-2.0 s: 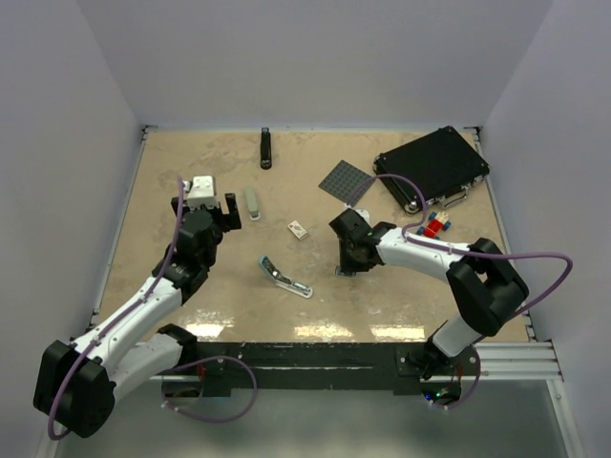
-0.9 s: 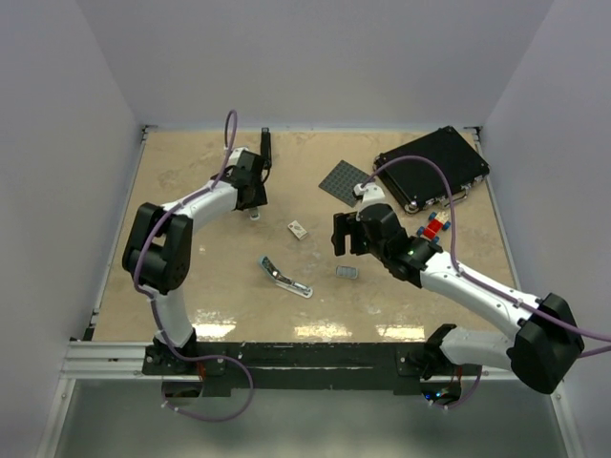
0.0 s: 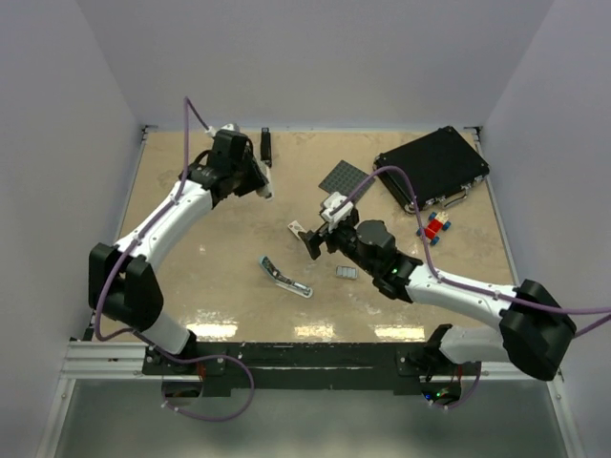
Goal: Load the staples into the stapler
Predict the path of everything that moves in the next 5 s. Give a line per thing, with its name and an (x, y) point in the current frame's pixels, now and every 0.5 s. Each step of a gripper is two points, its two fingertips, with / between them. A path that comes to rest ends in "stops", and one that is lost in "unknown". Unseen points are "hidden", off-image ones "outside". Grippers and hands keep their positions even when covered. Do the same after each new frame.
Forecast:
grey-green stapler: (264, 181) (296, 183) (300, 188) (298, 191) (295, 215) (301, 229) stops
robot's left gripper: (257, 186)/(265, 182) (288, 189)/(295, 184) (296, 195)/(304, 191) (290, 199)/(298, 194) (281, 194)/(301, 184) (268, 176)/(289, 191) (290, 207)/(293, 238) (303, 227)/(301, 248) (303, 231)/(302, 243) (303, 230)/(302, 242) (299, 227)/(298, 239)
robot's right gripper: (300, 231)/(325, 207) (282, 226)/(306, 200) (287, 213)/(309, 193) (293, 205)/(303, 196) (292, 214)/(300, 205) (294, 228)/(300, 219) (300, 235)/(304, 224) (298, 240)/(302, 229) (300, 242)/(304, 227) (300, 252)/(305, 227) (302, 239)/(304, 229)

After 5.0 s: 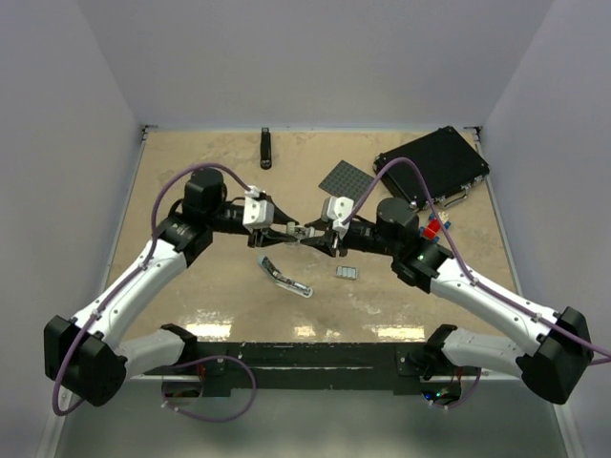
grey-green stapler: (301, 232) (309, 212) (316, 206) (317, 202) (308, 207) (310, 215) (308, 219) (305, 221) hidden (294, 260) (293, 260)
robot's left gripper: (297, 224)/(297, 236) (279, 196)/(283, 207) (242, 161)/(242, 161) (259, 145)/(281, 156) (300, 176)/(307, 210) (319, 200)/(317, 222) (318, 213)/(317, 221) (307, 223)/(307, 231) (300, 251)/(298, 258) (300, 257)/(297, 263) (299, 259)/(296, 266)
robot's right gripper: (302, 237)/(305, 227) (336, 220)/(341, 210) (346, 224)/(351, 215) (338, 206)/(344, 197) (330, 214)/(335, 204) (328, 220)/(332, 210) (327, 221)/(331, 211) (340, 224)/(364, 200) (384, 225)/(417, 229) (391, 225)/(423, 233) (387, 228)/(419, 234)

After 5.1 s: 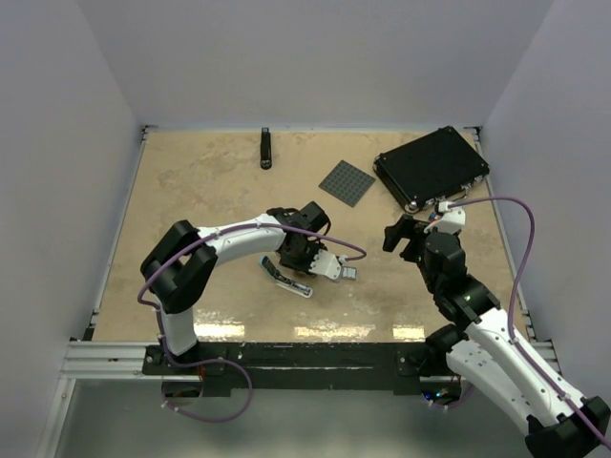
robot's left gripper: (300, 257)/(295, 268) (310, 237)/(301, 265) (253, 162)/(284, 184) (191, 192)/(228, 192) (192, 188)/(230, 188) stops
robot's right gripper: (387, 228)/(419, 234) (381, 229)/(413, 234) (363, 247)/(388, 249) (352, 265)/(360, 265) (347, 270)/(353, 270) (346, 270)/(351, 270) (349, 270)/(354, 270) (354, 273)/(356, 273) (368, 256)/(369, 256) (385, 250)/(387, 249) (374, 249)/(380, 247)

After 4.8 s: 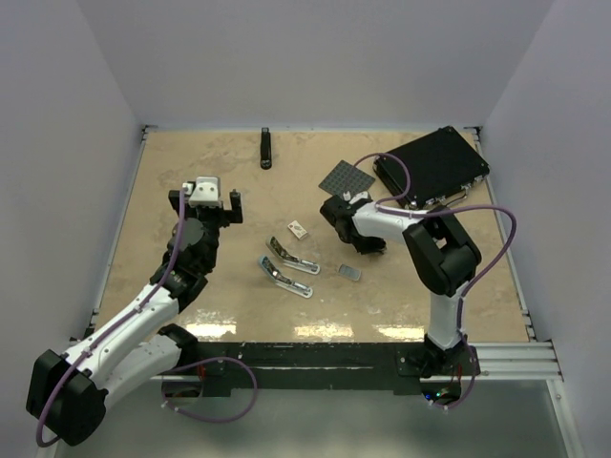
robot's right gripper: (379, 249)/(384, 247) (372, 249)/(377, 248) (367, 249)/(369, 248) (352, 254)/(355, 251) (338, 245)/(344, 242) (346, 248)/(357, 245) (345, 251)/(351, 250) (347, 251)/(350, 250) (328, 232)/(330, 231) (294, 260)/(296, 257) (288, 276)/(289, 273)

